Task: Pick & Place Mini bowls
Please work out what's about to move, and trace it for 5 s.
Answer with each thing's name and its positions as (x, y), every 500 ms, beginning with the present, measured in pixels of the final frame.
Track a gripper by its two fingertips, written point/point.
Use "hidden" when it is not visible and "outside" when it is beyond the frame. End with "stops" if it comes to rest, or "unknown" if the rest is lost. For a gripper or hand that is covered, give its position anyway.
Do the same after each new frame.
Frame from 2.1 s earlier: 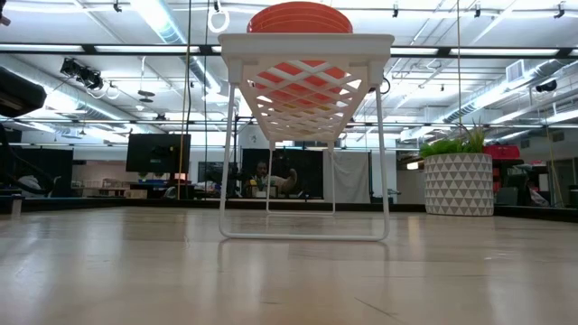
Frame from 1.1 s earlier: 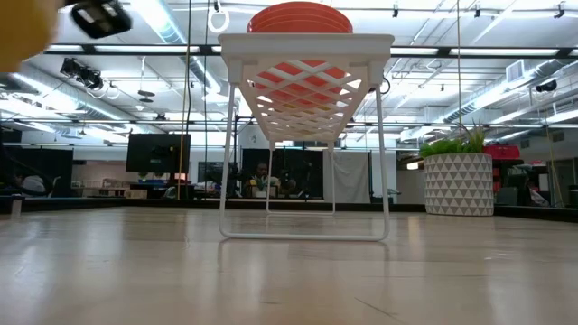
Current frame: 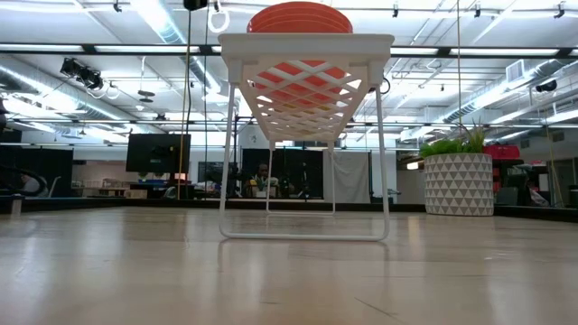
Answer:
robot's left gripper: outside outside outside (282, 48)/(282, 48) (282, 60)/(282, 59) (282, 71)/(282, 71) (285, 81)/(287, 79) (284, 83)/(288, 79) (281, 79)/(291, 66) (277, 69)/(286, 55) (270, 39)/(276, 24)

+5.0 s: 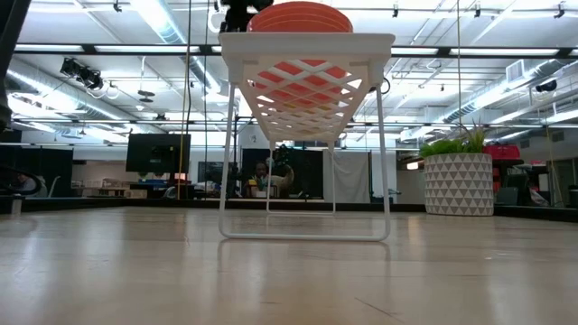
robot's left gripper: (269, 35)/(275, 20) outside outside outside outside (209, 3)/(209, 3) (185, 25)/(185, 25) (173, 26)/(173, 26) (163, 30)/(163, 30) (154, 34)/(154, 34) (145, 50)/(145, 50)

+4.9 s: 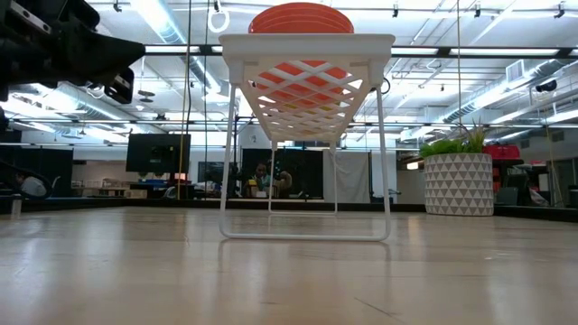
robot's left gripper: (147, 46)/(147, 46) (136, 61)/(136, 61) (135, 63)/(135, 63) (137, 64)/(134, 62) (138, 56)/(135, 53) stops

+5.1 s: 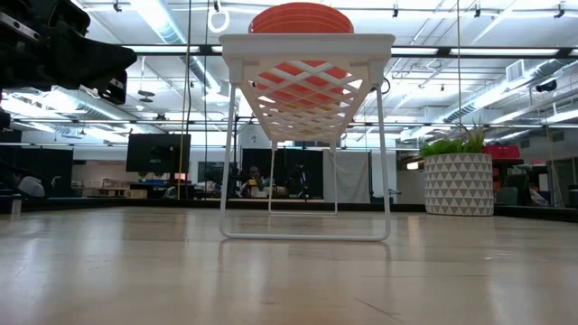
robot's right gripper: outside outside outside outside outside outside outside outside (471, 7)/(470, 8) (454, 53)/(454, 54) (453, 79)/(452, 80)

